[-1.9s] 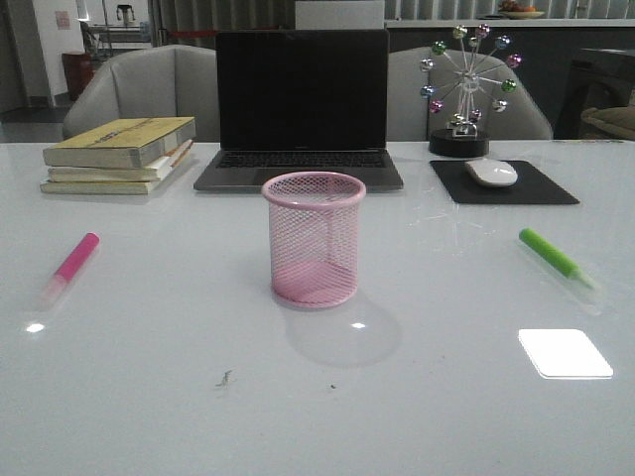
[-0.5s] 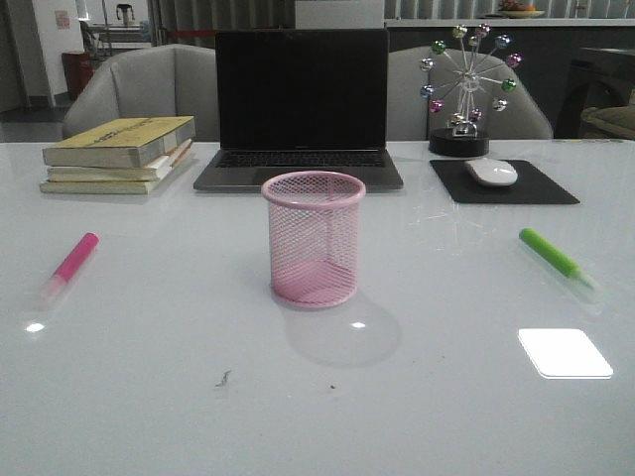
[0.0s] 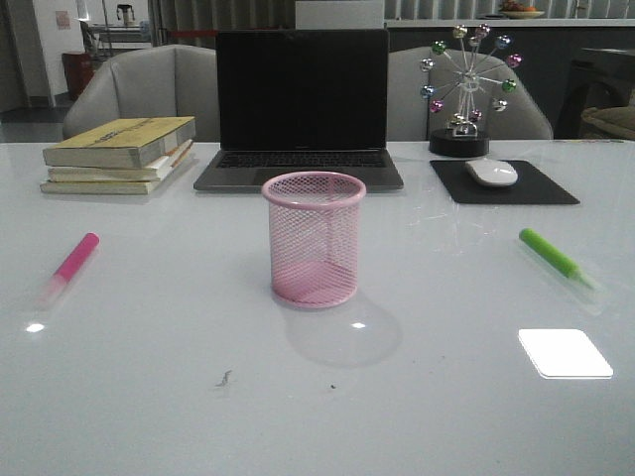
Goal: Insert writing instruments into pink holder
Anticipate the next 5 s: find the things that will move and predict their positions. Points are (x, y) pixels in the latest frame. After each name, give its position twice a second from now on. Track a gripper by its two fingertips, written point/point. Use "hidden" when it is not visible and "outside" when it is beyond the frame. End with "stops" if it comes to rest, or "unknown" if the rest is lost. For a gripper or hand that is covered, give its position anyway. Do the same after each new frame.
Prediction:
green highlighter pen: (560, 261) (560, 261) (560, 261) (560, 261) (560, 261) (560, 261) (560, 261) (560, 261) (549, 239) (515, 161) (410, 97)
robot's right gripper: outside outside outside outside (632, 173)/outside (569, 204)/(623, 203) (558, 260)/(610, 258) (553, 281)/(603, 279) (560, 280)/(589, 279) (527, 211)/(554, 212) (399, 58)/(426, 59)

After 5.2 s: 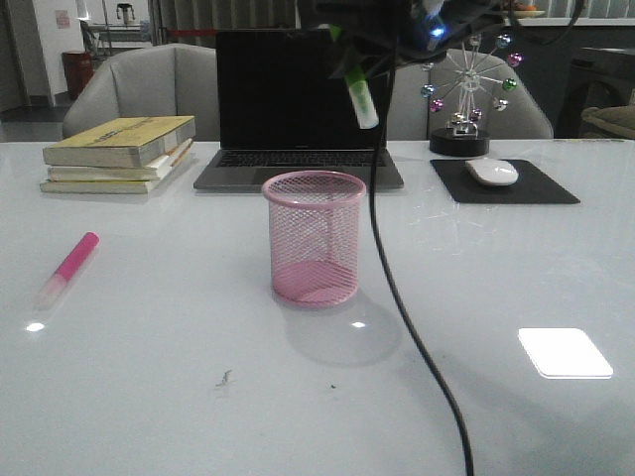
green highlighter pen: (352, 74) (308, 129) (306, 165) (306, 220) (313, 221) stops
robot's left gripper: outside outside outside outside outside outside outside (8, 153)/(57, 155) (36, 220)/(81, 222) (42, 270)/(86, 272) (47, 269)/(90, 270)
robot's right gripper: (338, 71)/(366, 72) (301, 143)/(328, 141) (301, 159)/(328, 157) (307, 179)/(343, 174) (542, 77)/(587, 72) outside outside stops

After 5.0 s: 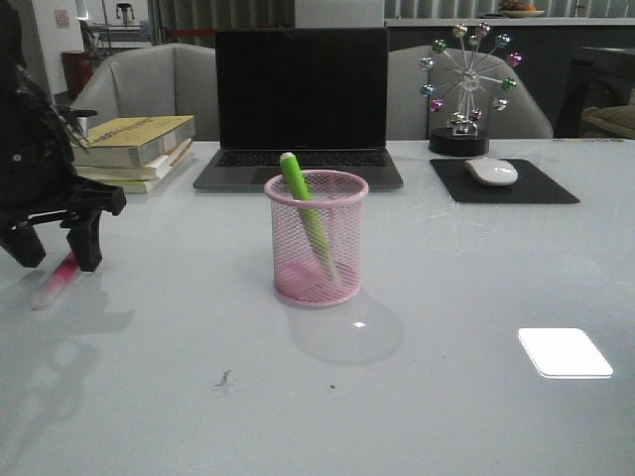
pink highlighter pen: (67, 270) (67, 270) (65, 270) (63, 270) (63, 266) (143, 169) (240, 76) (308, 84) (314, 142) (320, 200) (322, 221)
robot's left gripper: (47, 269)/(90, 271) (50, 268)/(89, 270) (49, 269)/(88, 271) (57, 279)/(90, 279) (72, 276)/(91, 276) (158, 142)/(176, 142) (250, 63)/(269, 59) (329, 34)/(350, 27) (342, 148)/(362, 144) (334, 146)/(372, 140) (263, 12)/(308, 7)

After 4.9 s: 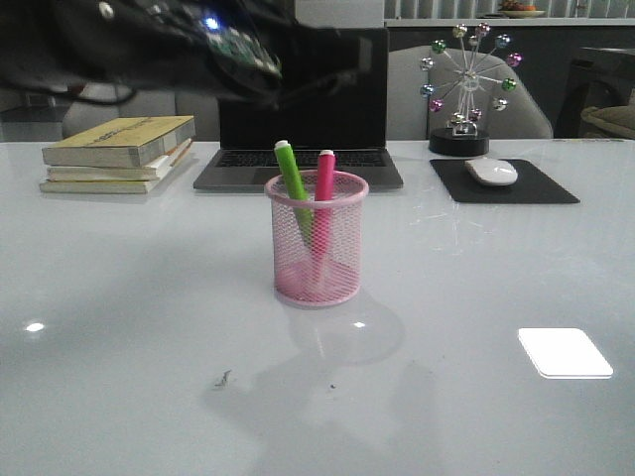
robot's left gripper: (307, 80)/(353, 74) outside outside outside outside stops

